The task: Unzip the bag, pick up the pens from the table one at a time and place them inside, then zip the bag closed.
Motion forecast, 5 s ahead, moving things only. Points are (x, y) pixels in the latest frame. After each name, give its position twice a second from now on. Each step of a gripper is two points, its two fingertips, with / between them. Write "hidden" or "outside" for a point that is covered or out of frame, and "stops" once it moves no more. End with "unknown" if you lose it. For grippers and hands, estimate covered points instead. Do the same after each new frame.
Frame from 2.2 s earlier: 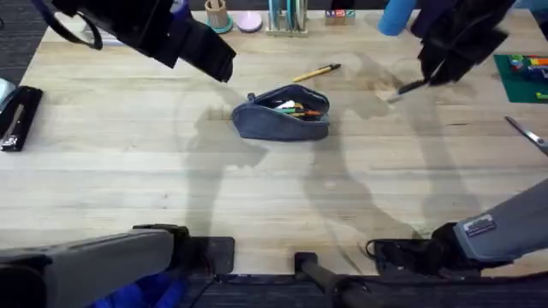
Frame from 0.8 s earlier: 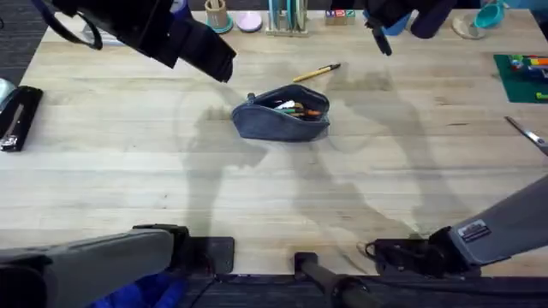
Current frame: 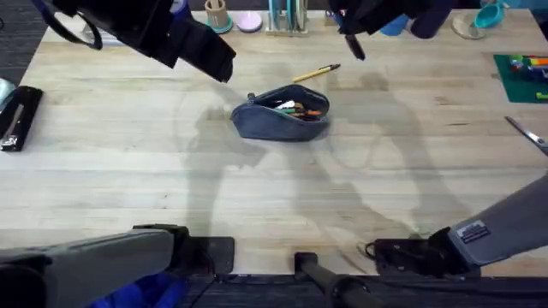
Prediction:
black pen: (344, 31) (319, 61) (312, 81) (301, 94) (298, 102) (297, 106) stops
robot's right gripper: (341, 26)/(341, 26) (317, 61)/(317, 61) (311, 85)/(311, 85) (303, 99)/(303, 99) (297, 106)/(297, 106) (302, 123)/(292, 91) (300, 120)/(293, 88) (301, 83)/(314, 50) (326, 82)/(336, 45) (334, 58)/(338, 16) (327, 73)/(327, 38)

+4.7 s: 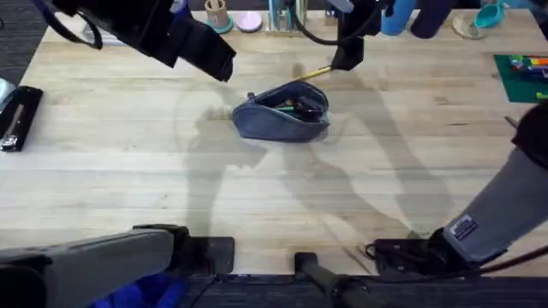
yellow pen with black tip: (317, 73) (317, 73) (317, 73) (317, 73) (317, 74) (316, 78) (317, 79) (319, 76) (325, 70) (339, 53) (351, 39)
robot's right gripper: (332, 60)/(334, 18) (324, 80)/(324, 47) (317, 93)/(316, 63) (315, 93)/(316, 64) (316, 93)/(317, 65) (314, 85)/(315, 75) (313, 78)/(313, 78) (313, 77)/(313, 77) (319, 71)/(319, 71) (332, 48)/(332, 48) (349, 22)/(349, 22)

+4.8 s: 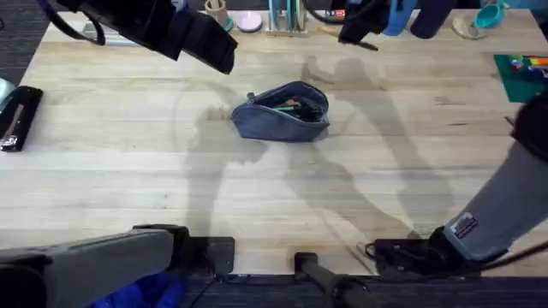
yellow pen with black tip: (349, 38) (352, 40) (337, 48) (322, 76) (304, 96) (295, 102) (289, 106) (289, 106) (294, 115) stops
robot's right gripper: (341, 36)/(341, 36) (355, 34)/(355, 34) (327, 45)/(327, 45) (316, 75)/(316, 75) (297, 94)/(297, 94) (291, 101)/(291, 101) (286, 106)/(286, 106) (286, 107)/(286, 107) (288, 119)/(284, 95) (288, 123)/(283, 91) (284, 94)/(288, 59)

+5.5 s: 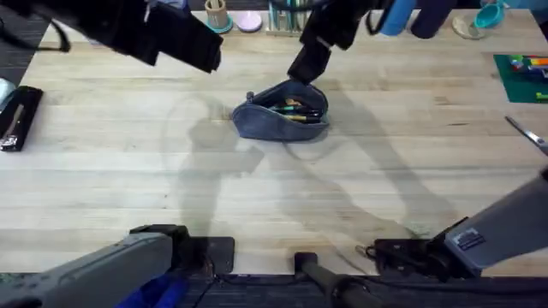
robot's left gripper: (162, 37)/(213, 58) (128, 42)/(190, 69) (110, 55)/(178, 81) (138, 70)/(195, 90) (144, 61)/(185, 79) (177, 65)/(194, 91) (197, 88)/(200, 116) (217, 93)/(217, 123) stops
robot's right gripper: (292, 74)/(309, 38) (316, 78)/(345, 45) (324, 80)/(361, 52) (326, 82)/(362, 54) (326, 82)/(362, 54) (326, 82)/(362, 53) (325, 81)/(362, 54) (317, 66)/(355, 39) (314, 61)/(356, 39) (293, 51)/(340, 32) (256, 66)/(298, 48)

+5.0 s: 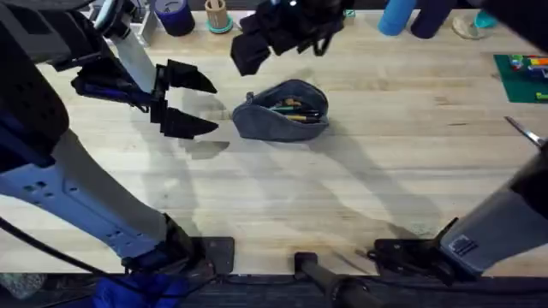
robot's right gripper: (256, 66)/(298, 48) (233, 76)/(271, 58) (232, 91)/(269, 75) (229, 91)/(266, 76) (233, 101)/(267, 88) (236, 101)/(264, 90) (244, 103)/(264, 95) (255, 100)/(255, 100) (253, 94)/(253, 94) (254, 87)/(254, 87) (253, 82)/(253, 82)

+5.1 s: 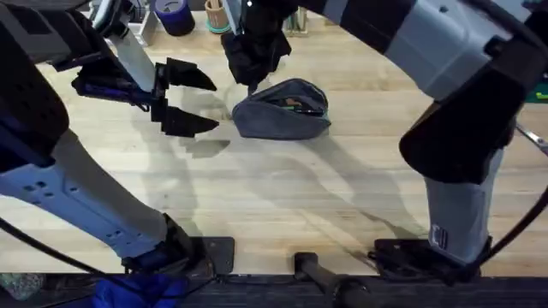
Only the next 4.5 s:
robot's right gripper: (252, 79)/(252, 79) (252, 74)/(252, 74) (252, 71)/(252, 71) (232, 78)/(271, 64) (234, 85)/(274, 70) (232, 89)/(272, 73) (227, 88)/(266, 73) (230, 97)/(266, 83) (232, 102)/(266, 87) (238, 100)/(262, 90)

